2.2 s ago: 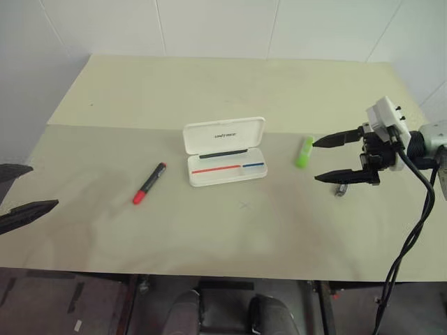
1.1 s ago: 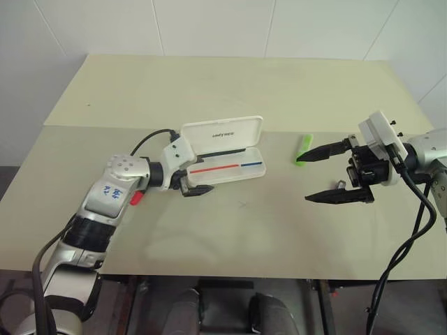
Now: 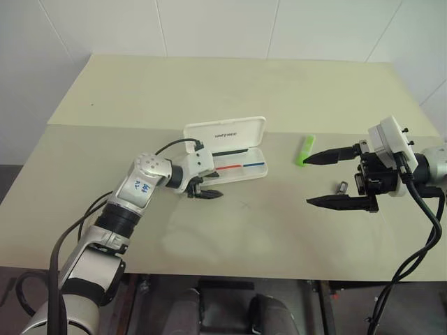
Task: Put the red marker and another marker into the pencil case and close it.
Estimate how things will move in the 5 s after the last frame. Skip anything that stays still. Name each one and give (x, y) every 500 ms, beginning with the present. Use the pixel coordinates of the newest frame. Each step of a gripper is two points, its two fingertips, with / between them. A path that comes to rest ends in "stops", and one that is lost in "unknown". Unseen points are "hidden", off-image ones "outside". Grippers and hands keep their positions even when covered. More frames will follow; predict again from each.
white pencil case: (225, 151) (238, 163) (257, 185) (255, 192) stops
black marker with red cap: hidden hidden (149, 184) (149, 184) (149, 184) hidden (143, 186) (147, 185) (140, 168) (163, 163) (231, 196)
left gripper: (219, 175)/(223, 195) (227, 190)/(229, 197) (241, 214)/(242, 220) (239, 220)/(242, 234) (222, 202)/(230, 234) (184, 176)/(199, 207) (142, 164)/(165, 181) (149, 172)/(166, 184) (151, 156)/(158, 164) (174, 151)/(180, 162) (240, 192)/(243, 203)
right gripper: (302, 162)/(306, 201) (304, 163)/(308, 202) (306, 164)/(310, 204) (306, 164)/(311, 203) (306, 161)/(311, 201) (295, 161)/(301, 201) (266, 162)/(274, 207) (261, 167)/(269, 211) (268, 170)/(275, 212) (275, 166)/(282, 209) (281, 166)/(288, 210)

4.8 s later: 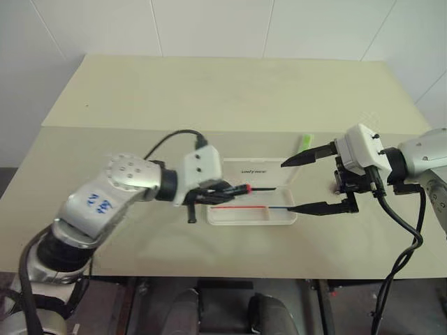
white pencil case: (253, 191) (253, 191) (253, 191) (253, 191) (253, 191) (250, 191) (246, 191) (240, 191) stops
black marker with red cap: (222, 194) (237, 195) (248, 193) (247, 193) (245, 193) (243, 193) (240, 193) (235, 193) stops
green highlighter: (305, 151) (305, 151) (305, 151) (305, 151) (305, 151) (301, 149) (298, 148) (297, 103) (255, 150) (244, 206) (228, 211)
small dark eraser: (340, 188) hidden hidden hidden (340, 188) (336, 186) (333, 184) (328, 181) (328, 181) hidden hidden
left gripper: (231, 186)/(235, 198) (250, 190)/(253, 203) (266, 188)/(270, 204) (277, 186)/(283, 216) (225, 124)/(244, 158) (212, 117)/(234, 150) (200, 110)/(223, 141) (190, 109)/(212, 142) (165, 141)/(177, 183) (163, 188)/(173, 222) (171, 191)/(182, 226)
right gripper: (281, 165)/(286, 209) (281, 168)/(287, 212) (279, 170)/(284, 214) (293, 144)/(297, 187) (318, 107)/(293, 115) (310, 122)/(292, 129) (302, 137)/(290, 142) (298, 102)/(289, 105) (255, 141)/(252, 159) (240, 198)/(244, 214) (222, 202)/(227, 220)

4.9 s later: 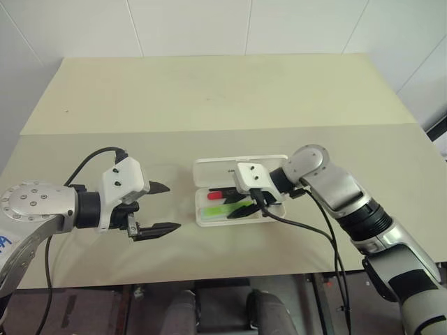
small dark eraser: hidden hidden (326, 179) (329, 181) (330, 182) (330, 182) (331, 182) (329, 176) (295, 196) (275, 208) (273, 211)
left gripper: (170, 190)/(182, 225) (173, 193)/(184, 229) (190, 186)/(198, 225) (198, 180)/(205, 221) (216, 181)/(222, 224) (229, 181)/(236, 226) (229, 178)/(236, 223) (228, 177)/(236, 221) (223, 180)/(230, 221) (219, 183)/(227, 223) (216, 179)/(225, 220)
right gripper: (223, 203)/(227, 217) (219, 196)/(229, 230) (296, 172)/(289, 196) (330, 164)/(315, 183) (340, 171)/(322, 186) (340, 176)/(323, 187) (333, 175)/(324, 183) (321, 168)/(318, 173) (284, 189)/(283, 195) (264, 203)/(265, 209) (263, 204)/(265, 215)

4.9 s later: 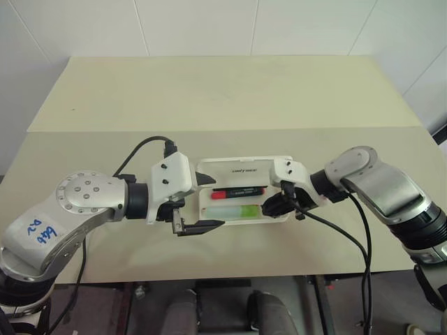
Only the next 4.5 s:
white pencil case: (244, 191) (244, 191) (244, 191) (247, 191) (247, 191) (249, 196) (250, 202) (246, 204) stops
left gripper: (217, 181)/(226, 222) (215, 169)/(225, 212) (166, 101)/(185, 138) (190, 115)/(198, 128) (207, 132)/(209, 136) (221, 159)/(222, 161) (227, 185)/(228, 188) (186, 169)/(190, 176) (83, 170)/(85, 176) (1, 183)/(3, 187)
right gripper: (261, 206)/(263, 213) (268, 197)/(274, 224) (301, 157)/(305, 188) (295, 142)/(300, 180) (297, 138)/(295, 172) (303, 135)/(298, 167) (304, 135)/(299, 167) (297, 148)/(295, 179) (317, 153)/(312, 175) (346, 144)/(332, 158)

